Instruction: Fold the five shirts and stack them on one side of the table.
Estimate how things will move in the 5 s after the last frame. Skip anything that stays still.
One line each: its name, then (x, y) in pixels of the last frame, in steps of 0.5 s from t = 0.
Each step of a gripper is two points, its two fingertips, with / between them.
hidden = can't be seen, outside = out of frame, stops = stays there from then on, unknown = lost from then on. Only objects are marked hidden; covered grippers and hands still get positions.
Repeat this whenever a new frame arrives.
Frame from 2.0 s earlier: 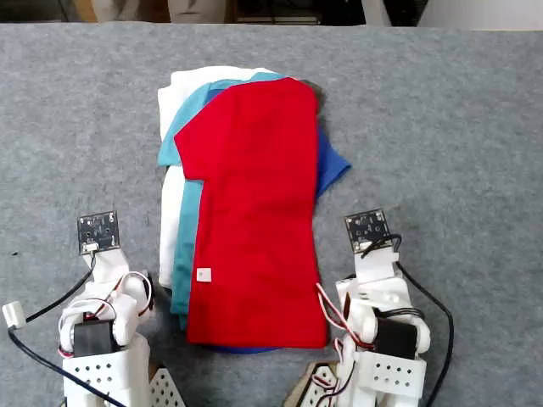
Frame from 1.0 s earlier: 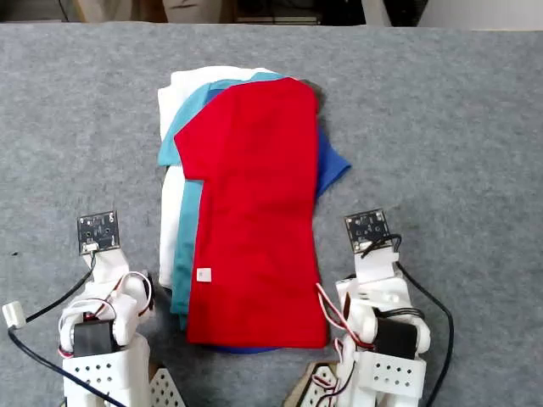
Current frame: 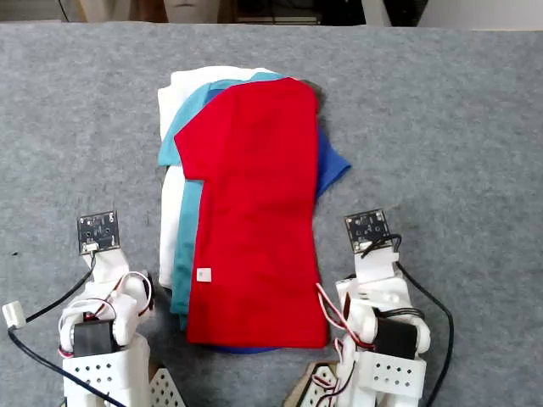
left gripper: (119, 293)/(151, 290) (119, 293)/(151, 290) (119, 293)/(151, 290) (119, 293)/(151, 290) (119, 293)/(151, 290) (119, 293)/(151, 290) (119, 293)/(151, 290) (119, 283)/(152, 280) (117, 236)/(154, 229) (106, 242)/(157, 222) (136, 235)/(184, 226)

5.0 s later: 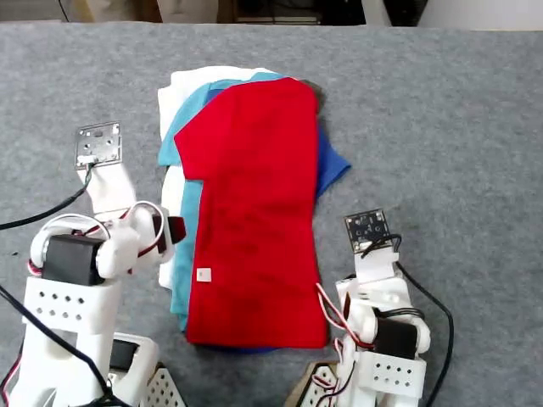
red shirt: (254, 214) (254, 214) (254, 214) (256, 217) (263, 225) (271, 234) (278, 246) (279, 246) (279, 246) (283, 250) (288, 254)
left gripper: (136, 235)/(184, 226) (159, 211)/(204, 203) (181, 187)/(224, 179) (212, 178)/(247, 172) (255, 191)/(274, 189) (288, 202)/(309, 204) (265, 198)/(337, 198) (154, 171)/(195, 164) (132, 174)/(168, 167) (136, 172)/(175, 161) (142, 166)/(184, 149)
right gripper: (367, 298)/(373, 297) (367, 298)/(373, 297) (367, 298)/(373, 297) (367, 298)/(373, 297) (367, 298)/(373, 297) (367, 298)/(373, 297) (364, 289)/(373, 288) (353, 245)/(373, 242) (318, 176)/(348, 169) (323, 163)/(344, 158) (339, 165)/(347, 165)

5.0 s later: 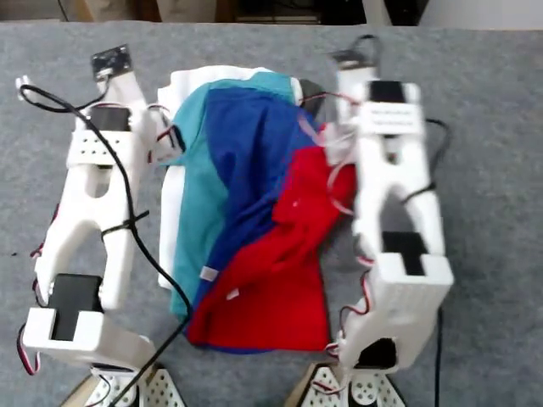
red shirt: (288, 254) (327, 265) stops
royal blue shirt: (261, 212) (259, 211) (246, 206) (182, 190) (107, 178) (105, 179) (98, 179) (80, 191) (65, 190) (62, 190) (60, 194)
teal shirt: (231, 200) (231, 200) (221, 196) (166, 186) (88, 186) (86, 187) (83, 190) (72, 202) (62, 205) (59, 206) (58, 209)
white shirt: (221, 176) (221, 176) (215, 174) (192, 165) (181, 161) (181, 161) (165, 159) (92, 153) (54, 165) (46, 168) (44, 170)
dark olive shirt: (246, 140) (246, 140) (245, 139) (241, 135) (238, 133) (238, 133) (218, 132) (133, 130) (96, 133) (88, 134) (88, 134)
left gripper: (142, 166)/(184, 149) (201, 148)/(241, 136) (197, 142)/(204, 141) (97, 124)/(105, 122) (22, 132)/(39, 126) (114, 109)/(163, 97) (162, 141)/(174, 139) (48, 140)/(55, 135) (8, 168)/(9, 162) (0, 174)/(0, 162) outside
right gripper: (339, 165)/(347, 165) (424, 190)/(430, 192) (420, 211)/(427, 213) stops

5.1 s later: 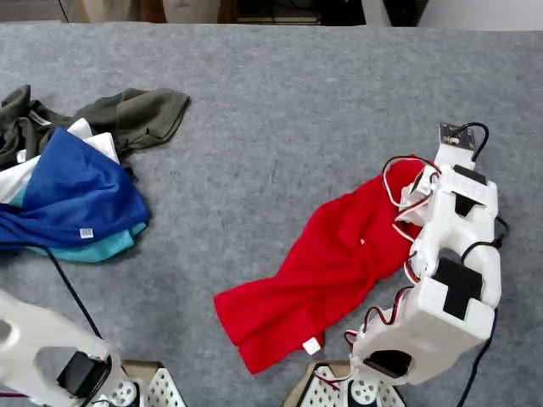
royal blue shirt: (59, 195) (72, 168) (81, 161) (72, 164) (66, 171) (64, 181) stops
teal shirt: (58, 209) (68, 186) (73, 176) (68, 177) (65, 185) (62, 198) (62, 200) (63, 198) stops
white shirt: (44, 170) (53, 136) (59, 119) (58, 118) (56, 125) (52, 137) stops
dark olive shirt: (88, 134) (100, 119) (103, 119) (103, 119) (100, 124) (94, 133) (93, 135) (93, 133) stops
left gripper: outside (0, 174)/(10, 161) (36, 109)/(76, 85) outside outside outside outside (0, 198)/(2, 182) (57, 144)/(85, 135) (93, 129)/(118, 125) (88, 128)/(112, 121)
right gripper: (419, 214)/(426, 216) (419, 214)/(426, 216) (419, 214)/(426, 216) (419, 214)/(426, 216) (423, 207)/(433, 210) (430, 196)/(444, 199) (432, 194)/(448, 198) (405, 207)/(424, 208) (370, 224)/(390, 221) (356, 235)/(377, 231) (353, 239)/(373, 235)

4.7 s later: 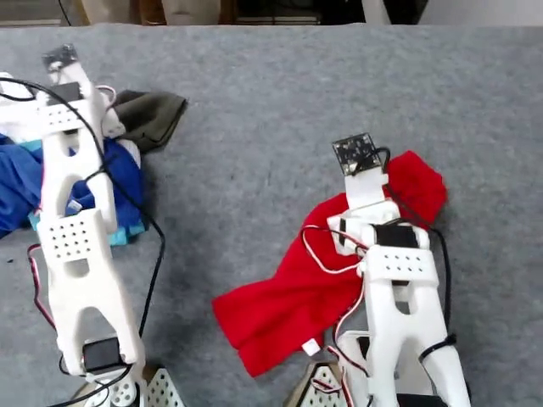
red shirt: (329, 263) (329, 263) (329, 263) (329, 263) (329, 263) (329, 263) (329, 263) (324, 261) (299, 214) (289, 191) (292, 191)
royal blue shirt: (64, 183) (61, 184) (58, 185) (48, 187) (32, 196) (34, 197) stops
teal shirt: (63, 195) (61, 195) (59, 195) (54, 197) (44, 204) (43, 206) stops
white shirt: (53, 136) (50, 143) (48, 148) (37, 155) (22, 170) (30, 169) (35, 164) stops
dark olive shirt: (94, 131) (94, 130) (91, 129) (67, 129) (30, 133) (40, 135) (46, 134) stops
left gripper: (92, 136)/(103, 132) (85, 122)/(118, 114) (89, 121)/(121, 113) (70, 133)/(79, 129) (7, 141)/(14, 136) (15, 114)/(55, 89) (92, 147)/(145, 139) (112, 204)/(163, 199) (121, 222)/(163, 210) (154, 214)/(189, 200) (202, 197)/(233, 183)
right gripper: (353, 239)/(373, 235) (353, 239)/(373, 235) (352, 240)/(372, 236) (349, 242)/(369, 238) (349, 235)/(370, 231) (355, 217)/(380, 212) (350, 233)/(367, 228) (351, 218)/(359, 216) (326, 153)/(333, 151) (336, 125)/(346, 123) (373, 127)/(390, 128)

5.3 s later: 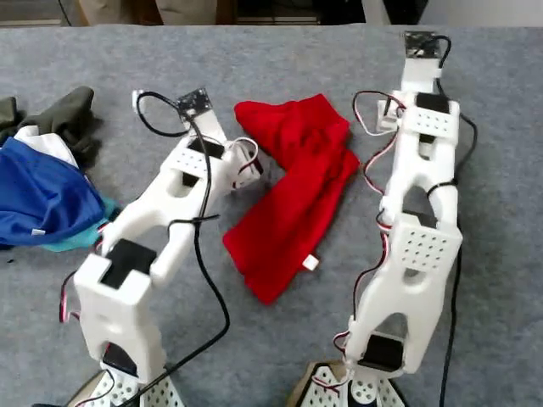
red shirt: (294, 192) (294, 191) (294, 190) (294, 173) (294, 173) (294, 182) (297, 191) stops
grey felt table mat: (269, 216) (269, 216) (270, 215) (271, 198) (271, 198) (271, 207) (272, 215) stops
left gripper: (231, 187)/(260, 172) (227, 182)/(236, 178) (237, 187)/(243, 183) (237, 186)/(243, 182) (237, 186)/(243, 182) (237, 186)/(243, 182) (233, 183)/(239, 180) (216, 175)/(223, 171) stops
right gripper: (395, 129)/(416, 131) (361, 136)/(383, 136) (361, 139)/(381, 139) (357, 124)/(376, 124) (370, 145)/(387, 148) (377, 171)/(383, 184) (398, 181)/(395, 207) (439, 150)/(448, 152) (468, 107)/(477, 107) (439, 125)/(445, 125) (436, 128)/(443, 128)

